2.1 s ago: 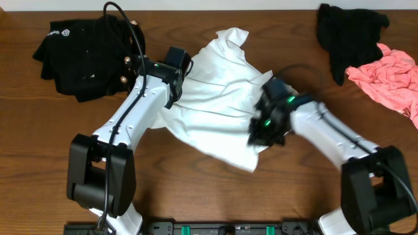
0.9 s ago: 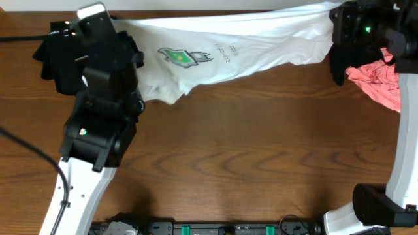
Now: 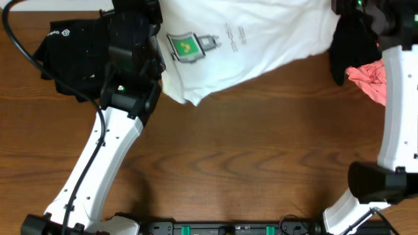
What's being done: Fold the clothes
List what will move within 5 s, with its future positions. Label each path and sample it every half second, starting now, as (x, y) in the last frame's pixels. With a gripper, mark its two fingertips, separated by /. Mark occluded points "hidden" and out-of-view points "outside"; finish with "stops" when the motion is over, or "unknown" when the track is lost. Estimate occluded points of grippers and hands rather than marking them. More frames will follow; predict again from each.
white t-shirt: (229, 36) (229, 29) (237, 68) (235, 87) (235, 99) (236, 106) (237, 109) stops
robot's left gripper: outside outside (162, 75)/(162, 75) (178, 117)/(178, 118) (183, 154)/(184, 154) (180, 165)/(205, 169) (182, 162)/(209, 165) (173, 131)/(203, 128) (156, 91)/(186, 86) (147, 74)/(174, 69) (157, 77)/(175, 75)
robot's right gripper: outside outside (313, 64)/(313, 64) (305, 98)/(305, 98) (307, 115)/(307, 115) (314, 123)/(314, 123) (313, 121)/(336, 124) (309, 102)/(335, 104) (312, 85)/(348, 90) (306, 80)/(341, 85) (306, 81)/(340, 86)

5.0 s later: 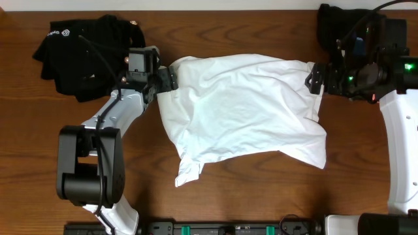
robot's left gripper: (157, 77)/(175, 75) (171, 84)/(173, 84) (192, 80)/(193, 80) (211, 88)/(218, 89) (156, 60)/(175, 57) (153, 65)/(174, 61) (170, 76)/(186, 73) (172, 75)/(172, 75) (151, 91)/(152, 91) (134, 100)/(164, 94) (130, 139)/(164, 132)
robot's right gripper: (306, 81)/(340, 86) (306, 82)/(340, 87) (304, 87)/(337, 93) (303, 87)/(337, 93) (303, 87)/(337, 92) (303, 87)/(337, 92) (303, 87)/(337, 92) (303, 87)/(337, 92) (303, 87)/(337, 92) (304, 94)/(335, 97) (309, 125)/(342, 129)

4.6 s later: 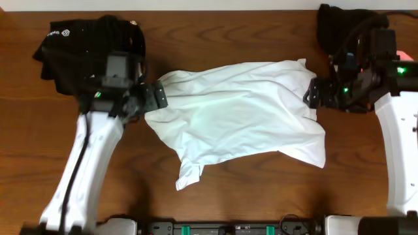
white t-shirt: (238, 114) (237, 113) (237, 113) (237, 113) (236, 113) (234, 111) (233, 111) (233, 110) (233, 110) (231, 105) (228, 70)
robot's left gripper: (131, 101)/(162, 95) (135, 147)/(169, 141) (165, 173)/(196, 170) (180, 176)/(194, 175) (186, 171)/(186, 171) (169, 150)/(170, 150) (166, 144)/(167, 144) (166, 144)/(167, 143) (166, 144)/(166, 144) (166, 122)/(166, 122) (126, 62)/(127, 62)
robot's right gripper: (304, 98)/(335, 102) (307, 127)/(341, 130) (295, 139)/(325, 142) (294, 138)/(324, 140) (297, 140)/(327, 143) (296, 149)/(324, 154) (287, 166)/(312, 172) (286, 166)/(307, 173) (288, 167)/(296, 170) (290, 138)/(290, 138) (331, 45)/(331, 45)

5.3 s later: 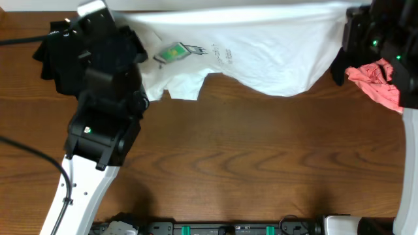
white t-shirt: (227, 50) (221, 52) (232, 49) (234, 43) (232, 42) (231, 47) (216, 34) (210, 29) (209, 49) (221, 86) (220, 102)
robot's left gripper: (100, 21)/(101, 20) (49, 5)/(51, 5) outside outside (103, 28)/(104, 28) (87, 39)/(88, 39) outside outside (99, 38)/(99, 38) (118, 118)/(119, 118) (126, 141)/(127, 141)
robot's right gripper: (353, 7)/(353, 7) outside outside outside outside outside outside outside (331, 6)/(331, 6) (328, 75)/(328, 75) (322, 92)/(322, 92)

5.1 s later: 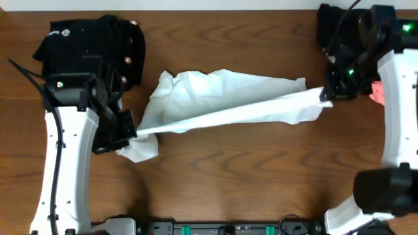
white t-shirt: (219, 104) (227, 123) (229, 120) (230, 118) stops
robot's left gripper: (127, 145)/(128, 144) (137, 175)/(138, 175) (147, 148)/(147, 148) (153, 137)/(153, 137) (151, 122)/(152, 122) (134, 126)/(164, 118) (131, 105)/(160, 97) (146, 72)/(175, 72) (153, 74)/(177, 77) (166, 81)/(168, 81) (167, 79)/(168, 79)
robot's right gripper: (323, 99)/(323, 99) (322, 146)/(322, 146) (312, 146)/(312, 146) (312, 140)/(312, 140) (313, 135)/(313, 135) (308, 131)/(318, 133) (311, 89)/(331, 93) (312, 71)/(332, 71) (313, 71)/(332, 71) (311, 74)/(325, 75) (300, 80)/(316, 80)

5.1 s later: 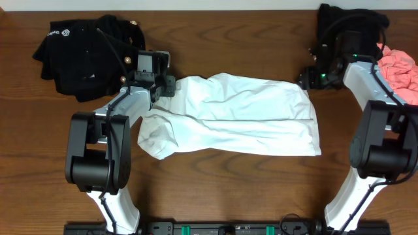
white t-shirt: (229, 116) (229, 116) (229, 116) (227, 112) (227, 105) (228, 109) (222, 116) (220, 118) stops
robot's left gripper: (167, 79)/(168, 79) (167, 79)/(168, 79) (167, 79)/(168, 79) (155, 68)/(156, 68) (144, 72)/(145, 72) (134, 84)/(135, 84) (134, 95)/(134, 95) (124, 107)/(140, 106) (119, 100)/(143, 98) (132, 83)/(158, 85) (150, 66)/(174, 73)
robot's right gripper: (296, 81)/(311, 81) (292, 86)/(305, 85) (301, 82)/(303, 82) (308, 73)/(308, 73) (314, 86)/(314, 86) (327, 89)/(327, 89) (323, 114)/(323, 114) (325, 120)/(327, 121) (323, 117)/(326, 118) (317, 112)/(320, 114) (312, 111)/(315, 112)

